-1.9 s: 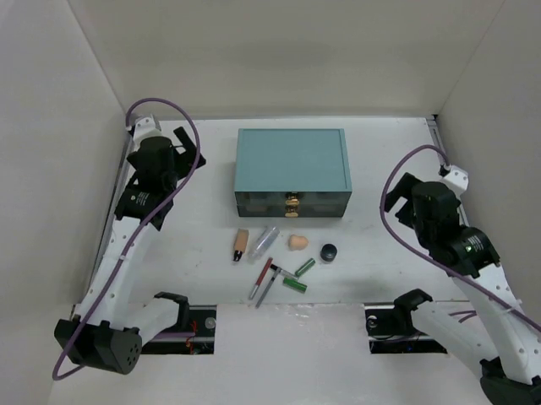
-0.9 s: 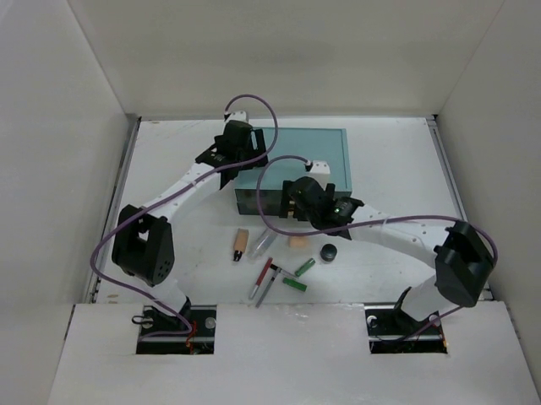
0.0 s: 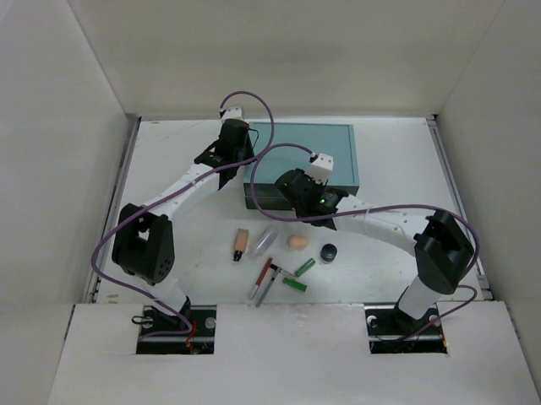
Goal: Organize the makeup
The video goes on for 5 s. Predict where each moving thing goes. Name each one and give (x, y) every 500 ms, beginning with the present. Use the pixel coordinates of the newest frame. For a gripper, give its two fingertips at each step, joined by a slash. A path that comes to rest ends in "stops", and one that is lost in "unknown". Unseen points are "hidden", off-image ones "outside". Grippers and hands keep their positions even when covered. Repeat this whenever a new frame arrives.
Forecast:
clear drawer with gold handle: (301, 166) (301, 175) (298, 188) (296, 195) stops
green lip balm tube: (305, 267) (305, 267) (305, 267) (305, 267) (305, 267) (305, 267) hidden hidden hidden hidden (281, 225)
left gripper: (248, 139)/(253, 159) (248, 139)/(253, 159) (250, 138)/(255, 159) (245, 127)/(256, 155) (215, 123)/(238, 159) (210, 140)/(230, 175) (203, 138)/(225, 172) (187, 134)/(212, 167) (188, 134)/(214, 167) (223, 133)/(240, 168) (241, 136)/(252, 168)
right gripper: (295, 202)/(303, 204) (295, 211)/(302, 213) (290, 224)/(297, 226) (291, 247)/(304, 249) (295, 264)/(315, 270) (293, 262)/(314, 269) (293, 262)/(314, 271) (297, 261)/(311, 273) (300, 263)/(309, 273) (284, 270)/(292, 277) (281, 235)/(289, 229)

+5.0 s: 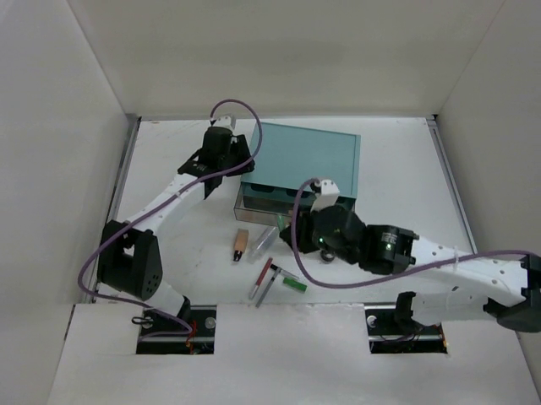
green lip balm tube: (281, 225) (286, 208) (285, 207) (283, 208) (283, 208) hidden (281, 208) stops
green lip balm tube: (295, 285) (295, 285) (295, 285) (295, 285) hidden (278, 227) (285, 213) (288, 207) stops
slim clear vial with black cap: (284, 273) (284, 273) (284, 273) (284, 273) hidden (284, 273) (284, 273) hidden hidden hidden (304, 192)
right gripper: (281, 234)/(289, 228) (285, 212)/(293, 207) (281, 250)/(299, 262) (281, 278)/(304, 299) (289, 286)/(300, 286) (280, 245)/(289, 240) (282, 220)/(293, 226) (270, 260)/(292, 277) (270, 269)/(289, 287) (283, 263)/(292, 270) (299, 208)/(307, 206)

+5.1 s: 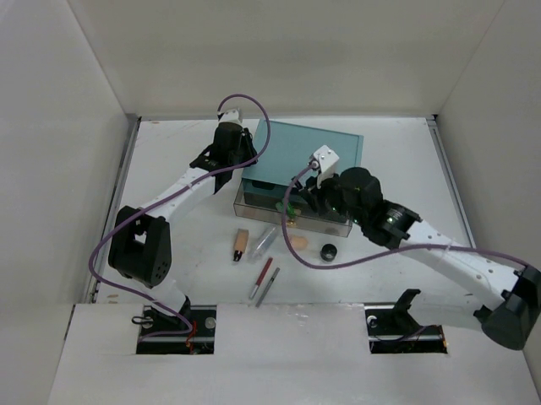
gray makeup pencil: (268, 288) (268, 288) (268, 288) (266, 286) (265, 285) hidden (295, 204) (308, 202) (315, 201) (312, 202) hidden
red lip pencil with silver cap: (261, 278) (261, 278) (261, 278) hidden hidden (251, 273) (258, 277) (264, 283) (264, 288) hidden (267, 210)
right gripper: (303, 195)/(310, 191) (282, 223)/(298, 239) (257, 290)/(287, 296) (258, 290)/(277, 294) (263, 283)/(275, 286) (275, 264)/(283, 267) (292, 216)/(300, 214) (270, 255)/(291, 256) (253, 289)/(284, 291) (260, 274)/(269, 275) (275, 219)/(280, 214)

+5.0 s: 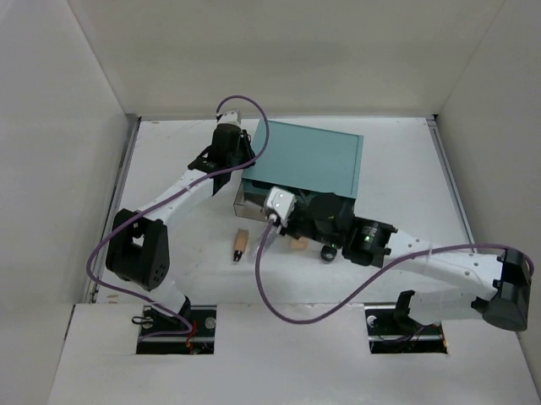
teal drawer organizer box: (302, 170) (302, 170) (302, 170) (302, 170) (302, 170) (302, 169) (305, 165) (312, 159) stops
clear drawer with gold handle: (296, 193) (296, 193) (296, 193) (296, 193) (296, 192) (301, 172) (305, 165) (312, 158) stops
clear drawer with gold handle: (299, 183) (299, 183) (299, 183) (299, 183) (299, 183) (299, 182) (303, 178) (310, 173) (311, 171) (311, 171) (312, 190)
gray makeup pencil: hidden (309, 205) hidden (325, 199) (325, 198) hidden hidden hidden hidden hidden hidden
red lip pencil with silver cap: (267, 210) (303, 196) hidden hidden hidden hidden hidden hidden hidden hidden hidden
left gripper: (245, 130)/(254, 163) (243, 132)/(253, 165) (243, 136)/(252, 168) (243, 136)/(252, 168) (243, 136)/(252, 168) (244, 136)/(253, 168) (248, 135)/(255, 167) (255, 136)/(262, 166) stops
right gripper: (276, 218)/(281, 212) (292, 198)/(298, 193) (296, 210)/(307, 224) (282, 238)/(297, 251) (282, 230)/(291, 230) (291, 208)/(298, 209) (295, 201)/(303, 202) (300, 210)/(321, 206) (300, 206)/(323, 204) (307, 203)/(317, 203) (309, 220)/(318, 220)

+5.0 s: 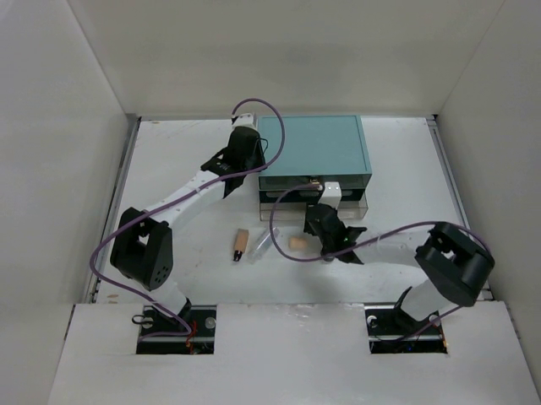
clear drawer with gold handle: (312, 191) (314, 211) stops
small black-lidded jar: (328, 252) hidden hidden hidden hidden (318, 226) (318, 227) (318, 227) hidden (318, 227) (318, 227)
clear plastic bottle: (264, 244) (276, 262) (289, 274) (302, 287) (308, 289) (308, 289) (308, 289) (309, 286) (306, 263) hidden (283, 214)
peach makeup sponge: (298, 242) (299, 246) (299, 246) (298, 246) (298, 246) (298, 249) (298, 253) hidden (302, 260) stops
right gripper: (309, 221)/(318, 221) (310, 240)/(320, 240) (315, 251)/(328, 251) (319, 261)/(337, 261) (313, 227)/(331, 227) (307, 233)/(330, 233) (306, 283)/(328, 282) (303, 283)/(322, 285) (296, 258)/(312, 258) (288, 221)/(302, 215) (284, 229)/(299, 222)

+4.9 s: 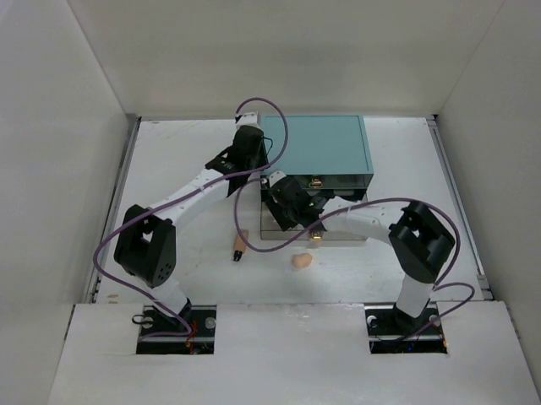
peach makeup sponge: (302, 260) (302, 260) (302, 263) hidden hidden hidden (316, 206) (323, 212) (328, 217) (330, 219) hidden
right gripper: (282, 228)/(297, 221) (290, 233)/(308, 226) (298, 281)/(319, 271) (295, 274)/(313, 270) (293, 268)/(308, 268) (286, 240)/(305, 238) (256, 263)/(277, 255) (232, 268)/(258, 263) (228, 261)/(246, 259) (239, 257)/(251, 257) (276, 231)/(287, 232)

